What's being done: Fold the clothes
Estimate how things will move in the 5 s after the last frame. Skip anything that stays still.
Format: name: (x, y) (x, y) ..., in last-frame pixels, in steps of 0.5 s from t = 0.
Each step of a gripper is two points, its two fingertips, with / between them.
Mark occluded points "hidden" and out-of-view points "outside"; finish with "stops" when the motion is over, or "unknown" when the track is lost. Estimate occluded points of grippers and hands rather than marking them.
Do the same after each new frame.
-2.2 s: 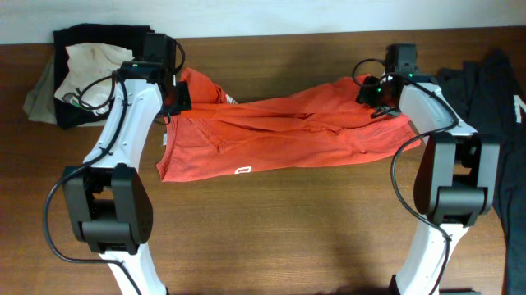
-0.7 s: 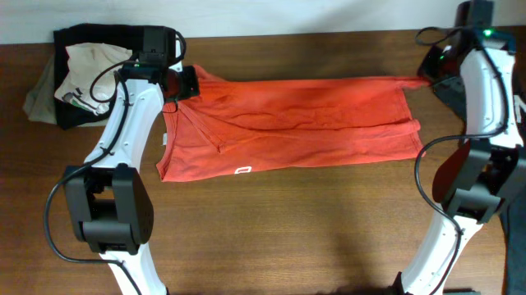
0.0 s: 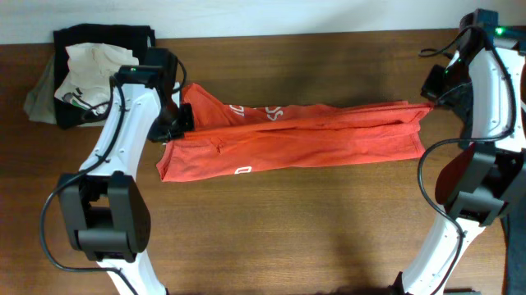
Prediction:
red T-shirt with white lettering: (279, 138) (274, 142) (271, 142) (266, 143) (256, 144) (249, 145) (252, 147) (252, 147) (257, 148) (261, 148) (267, 148)
robot's left gripper: (180, 136)/(180, 136) (154, 167)/(192, 161) (200, 148)/(207, 146) (176, 155)/(182, 153) (167, 156)/(173, 154) (153, 164)/(159, 162) (152, 142)/(177, 136) (165, 151)/(180, 147) (137, 140)/(168, 131) (134, 140)/(171, 130) (136, 140)/(173, 129)
robot's right gripper: (432, 106)/(433, 106) (413, 116)/(446, 130) (355, 130)/(384, 136) (351, 162)/(380, 166) (376, 167)/(379, 167) (391, 149)/(399, 150) (367, 118)/(373, 120) (368, 142)/(368, 143) (396, 130)/(424, 144) (392, 131)/(420, 147) (369, 149)/(378, 153)

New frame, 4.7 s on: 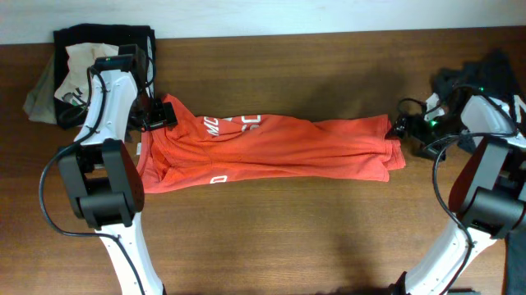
red T-shirt with white lettering: (261, 148) (272, 148) (280, 148) (258, 149) (254, 149) (254, 149) (255, 149) (256, 148) (252, 149) (247, 150) (244, 152)
robot's left gripper: (134, 140)/(171, 130) (136, 140)/(173, 129) (141, 140)/(177, 128) (143, 146)/(179, 134) stops
robot's right gripper: (385, 137)/(413, 153) (373, 154)/(374, 154) (393, 134)/(393, 134) (309, 138)/(309, 138) (287, 119)/(321, 122) (288, 143)/(303, 145) (275, 110)/(286, 111) (333, 107)/(333, 107) (267, 131)/(268, 131) (302, 126)/(312, 128) (275, 170)/(288, 171)

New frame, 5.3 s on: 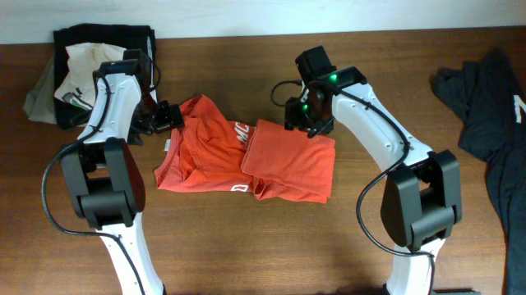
red T-shirt with white lettering: (244, 154) (244, 154) (298, 152) (297, 153) (296, 155) (286, 153) (276, 151) stops
robot's left gripper: (145, 143)/(180, 131) (145, 143)/(180, 131) (179, 133)/(207, 123) (219, 148)/(239, 141) (239, 152)/(239, 152) (197, 109)/(198, 109) (289, 140)/(294, 142) (268, 106)/(308, 120) (253, 127)/(282, 128) (301, 135)/(303, 135) (322, 135)/(352, 149)
robot's right gripper: (286, 126)/(307, 129) (315, 163)/(318, 163) (349, 118)/(385, 126) (410, 76)/(449, 94) stops

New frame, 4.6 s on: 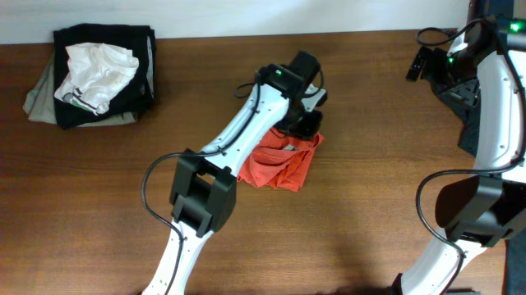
red T-shirt with white lettering: (275, 152) (278, 150) (280, 149) (280, 149) (285, 153) (290, 157) (293, 160) (294, 160) (292, 154) (213, 99) (157, 63)
robot's left gripper: (310, 135)/(313, 136) (322, 129)/(354, 146) (235, 126)/(272, 136) (269, 162)/(289, 168) (301, 191)/(320, 205) (301, 128)/(309, 131) (324, 119)/(352, 131) (227, 132)/(256, 131) (281, 151)/(284, 151) (187, 85)/(190, 84) (122, 45)/(126, 44)

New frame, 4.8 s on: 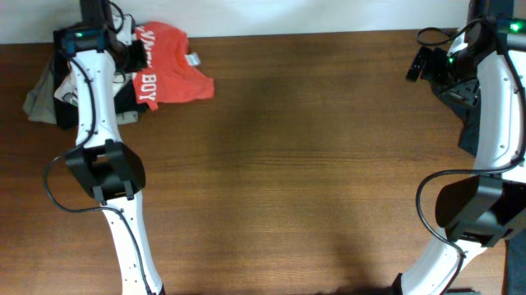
red T-shirt with white lettering: (167, 66) (143, 59) (120, 51) (104, 52) (93, 59) (85, 64) stops
robot's left gripper: (140, 64)/(144, 64) (122, 46)/(126, 45) (109, 39)/(113, 37) (38, 73)/(66, 60) (78, 60)/(90, 54) (103, 66)/(123, 56) (127, 54)/(168, 41) stops
robot's right gripper: (407, 79)/(446, 96) (407, 79)/(446, 96) (407, 79)/(446, 96) (407, 79)/(446, 96) (407, 79)/(446, 96) (407, 78)/(446, 96) (414, 54)/(456, 73) (423, 202)/(479, 192) (368, 187)/(413, 176) (355, 180)/(397, 166) (348, 186)/(387, 175)

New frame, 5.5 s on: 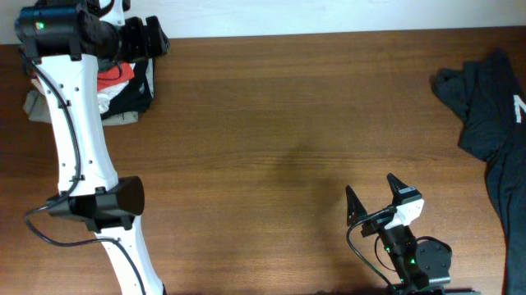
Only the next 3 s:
robot's left gripper: (127, 55)/(168, 43) (141, 117)/(185, 121) (137, 177)/(182, 180) (137, 186)/(183, 188) stops

